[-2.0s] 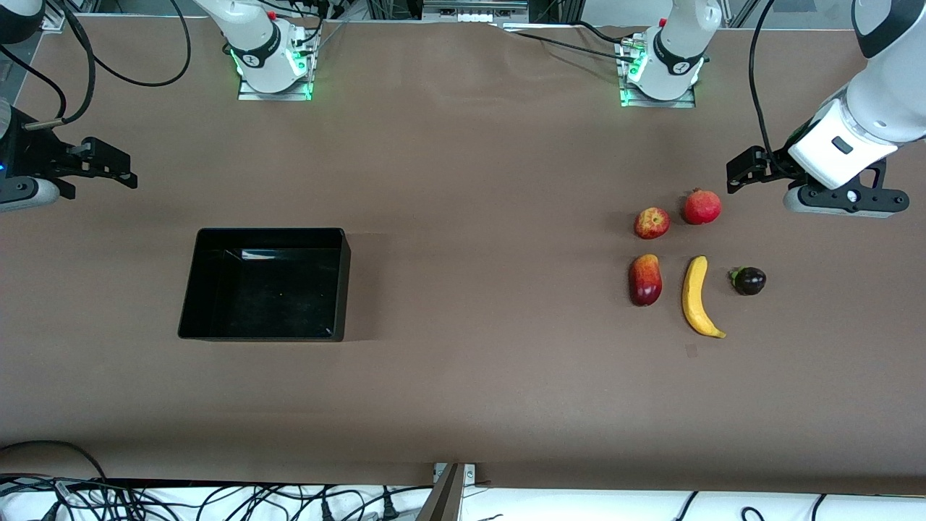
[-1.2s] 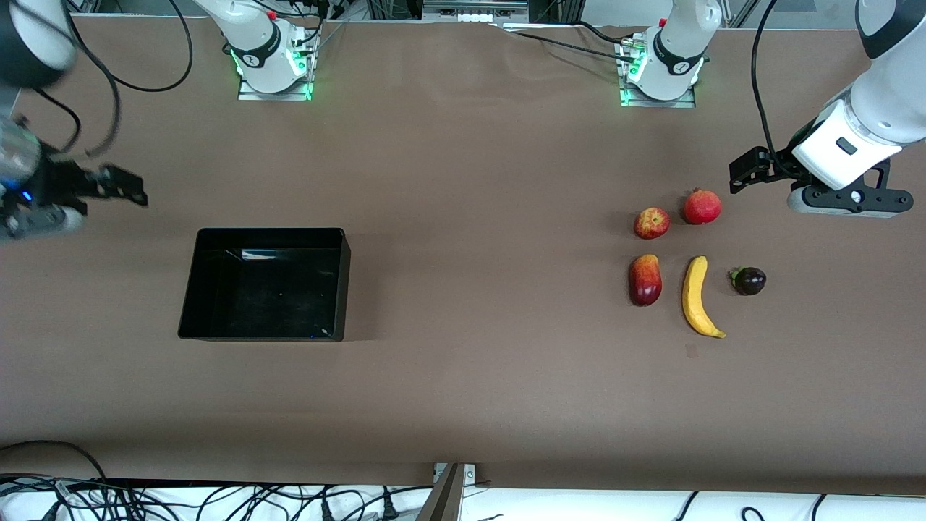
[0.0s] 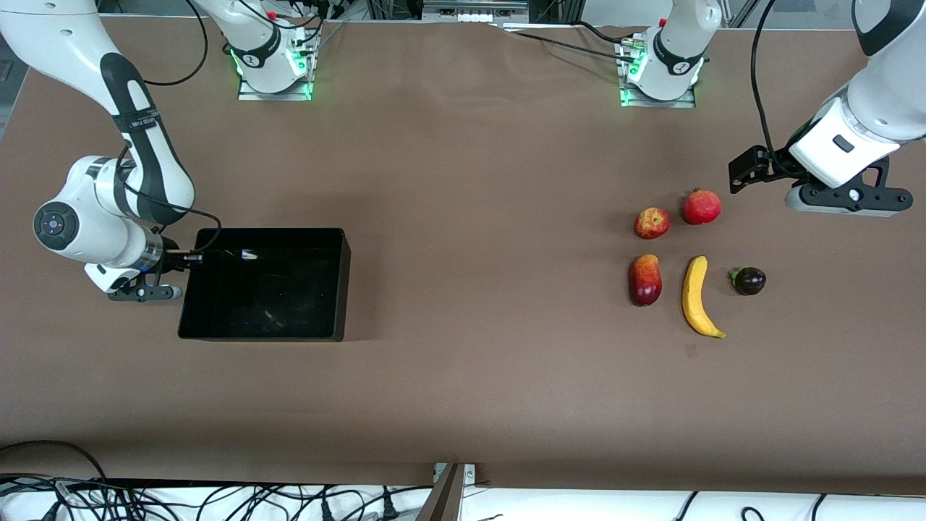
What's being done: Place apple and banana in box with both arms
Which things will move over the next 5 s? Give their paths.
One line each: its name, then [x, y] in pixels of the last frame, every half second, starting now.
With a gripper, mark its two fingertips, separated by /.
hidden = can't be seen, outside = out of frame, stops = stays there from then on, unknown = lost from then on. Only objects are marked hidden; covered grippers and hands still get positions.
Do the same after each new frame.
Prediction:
black box: [265, 284] [272, 285] [386, 275] [469, 270] [521, 270] [558, 268] stops
robot's left gripper: [733, 188]/[790, 192] [734, 188]/[791, 192] [732, 188]/[790, 192] [732, 188]/[789, 192] [732, 188]/[789, 192] [722, 183]/[779, 188] [689, 207]/[739, 212] [660, 231]/[702, 236] [647, 228]/[685, 233] [637, 225]/[674, 225] [642, 225]/[667, 226]
robot's right gripper: [182, 268]/[211, 268] [204, 267]/[206, 267] [286, 272]/[288, 272] [434, 247]/[436, 247] [472, 243]/[474, 243] [485, 242]/[487, 242] [483, 242]/[491, 242] [458, 242]/[497, 241] [318, 268]/[368, 265] [188, 223]/[245, 217] [128, 194]/[183, 190]

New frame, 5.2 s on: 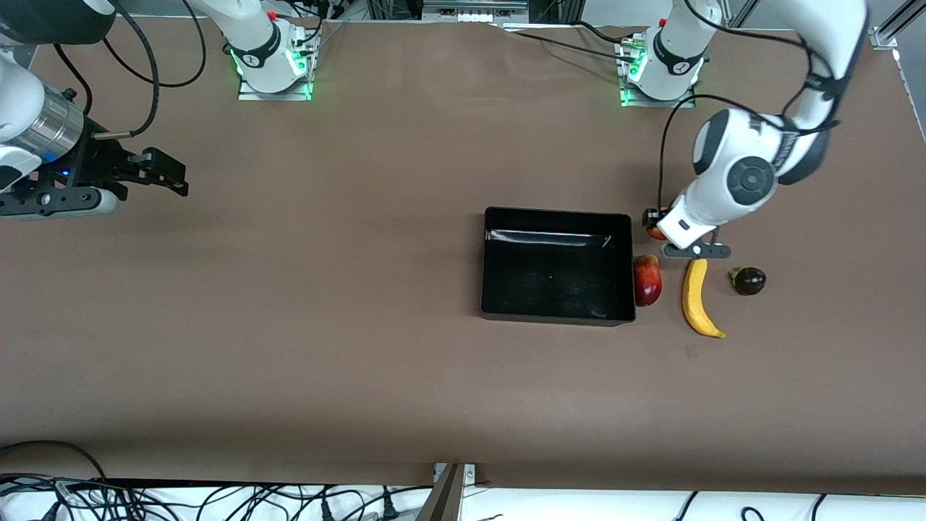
red-yellow apple: [661, 224] hidden hidden [589, 245] [589, 245] [589, 245] [589, 245] [589, 245] hidden hidden hidden
yellow banana: [699, 298] [699, 298] [699, 298] [699, 298] [699, 298] [699, 298] [687, 295] [674, 291] hidden [546, 274] [546, 274]
robot's left gripper: [651, 225]/[677, 226] [603, 230]/[632, 228] [577, 250]/[602, 248] [577, 251]/[617, 246] [682, 306]/[725, 303] [674, 306]/[707, 307] [687, 312]/[703, 313] [619, 287]/[635, 290] [527, 269]/[542, 271] [527, 277]/[556, 280] [618, 273]/[667, 273]
robot's right gripper: [128, 197]/[184, 193] [131, 196]/[187, 191] [125, 199]/[180, 193] [114, 198]/[169, 192] [99, 199]/[157, 193] stops

